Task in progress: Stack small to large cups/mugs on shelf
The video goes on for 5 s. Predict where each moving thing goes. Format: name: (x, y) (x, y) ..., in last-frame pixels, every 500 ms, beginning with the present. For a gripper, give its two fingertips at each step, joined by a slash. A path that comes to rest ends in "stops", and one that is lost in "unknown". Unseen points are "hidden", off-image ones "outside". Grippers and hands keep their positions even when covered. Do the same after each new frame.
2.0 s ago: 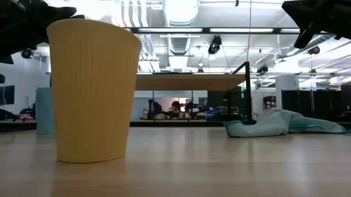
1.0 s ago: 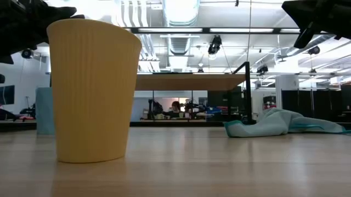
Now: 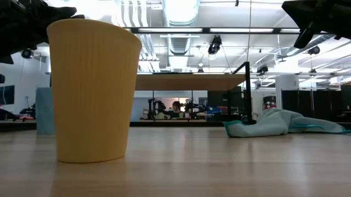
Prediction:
robot's left gripper: (86, 14)/(80, 8) (86, 15)/(81, 9) (90, 19)/(86, 12) outside outside outside outside stops
robot's right gripper: (282, 5)/(282, 5) (282, 5)/(282, 5) (282, 5)/(282, 5) outside outside outside/(269, 4) (330, 25)/(328, 31) outside outside outside outside

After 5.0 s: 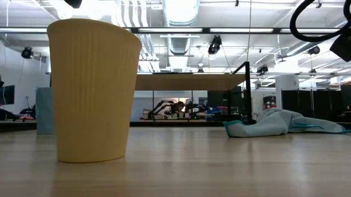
clear glass mug: hidden hidden hidden (196, 15) (197, 28) (198, 50) (201, 56) (213, 56) (217, 58) stops
robot's left gripper: outside outside outside outside outside outside outside outside outside (158, 12)/(158, 7) (183, 31)/(184, 25)
robot's right gripper: outside outside (278, 49)/(278, 49) (208, 12)/(208, 12) (193, 25)/(193, 25) (202, 48)/(202, 48) (207, 51)/(207, 51) (218, 53)/(218, 53) (225, 58)/(225, 58) (223, 56)/(223, 56) (223, 56)/(223, 56)

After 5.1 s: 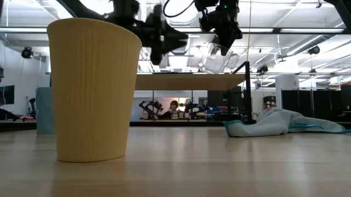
robot's left gripper: (188, 35)/(189, 30) (204, 45)/(204, 44) (206, 56)/(206, 55) stops
robot's right gripper: (223, 56)/(223, 56) (223, 56)/(223, 56) (223, 56)/(223, 56) (222, 56)/(222, 56) (220, 55)/(220, 55) (218, 57)/(218, 57) (217, 56)/(217, 56) (214, 55)/(214, 55) stops

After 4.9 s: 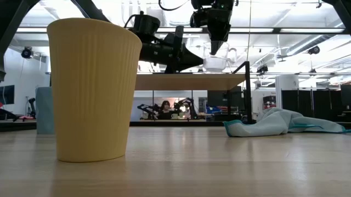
robot's left gripper: (205, 54)/(205, 54) (205, 54)/(205, 53) (205, 54)/(205, 54) (204, 55)/(204, 55) (204, 55)/(204, 55) (204, 55)/(204, 55) (199, 39)/(199, 39) (168, 17)/(169, 17) outside (134, 18)/(132, 8) (78, 44)/(78, 37)
robot's right gripper: (212, 55)/(212, 55) (210, 54)/(210, 55) (210, 56)/(211, 56) (216, 65)/(217, 65) (215, 62)/(215, 63) (211, 49)/(212, 49) (201, 35)/(201, 36) (206, 29)/(207, 31) (207, 15)/(208, 18) (188, 4)/(188, 7) (187, 4)/(188, 7)

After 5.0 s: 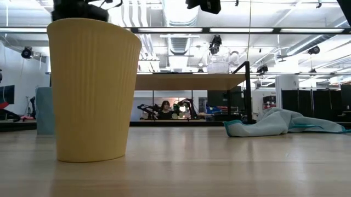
light blue mug: (59, 111) (59, 111) (59, 111) (57, 111) (58, 110) (61, 108) (86, 72) (112, 37) (135, 30) (154, 35) (163, 49)
robot's left gripper: (81, 42)/(81, 35) (59, 66)/(62, 62) (61, 83)/(63, 81) (66, 86)/(68, 84) (65, 90)/(67, 88) (68, 85)/(68, 85) (78, 48)/(78, 48) (109, 2)/(109, 2) (127, 6)/(127, 6) (155, 8)/(155, 8) (161, 36)/(161, 36)
robot's right gripper: (187, 4)/(188, 7) (193, 9)/(194, 12) (198, 15)/(199, 18) (199, 15)/(200, 18) (199, 15)/(200, 18) (199, 15)/(200, 18) (199, 15)/(199, 18) (198, 15)/(199, 17) (198, 15)/(199, 17) (204, 18)/(204, 21) (211, 14)/(212, 15)

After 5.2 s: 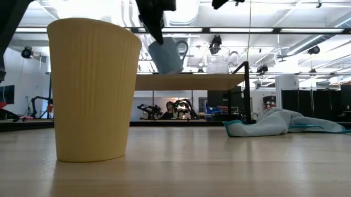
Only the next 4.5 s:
light blue mug: (167, 55) (169, 57) (172, 59) (177, 59) (181, 59) (177, 60) (175, 60) (175, 60) (177, 60) (178, 59)
robot's left gripper: (163, 38)/(163, 38) (166, 41)/(166, 41) (171, 41)/(171, 41) (176, 43)/(176, 42) (183, 41)/(183, 41) (176, 43)/(176, 43) (176, 43)/(177, 43) (178, 42)/(178, 42) (182, 41)/(182, 39) (185, 37)/(185, 36)
robot's right gripper: (214, 8)/(215, 10) (214, 8)/(215, 10) (214, 8)/(215, 10) (215, 7)/(216, 9) outside/(221, 1) stops

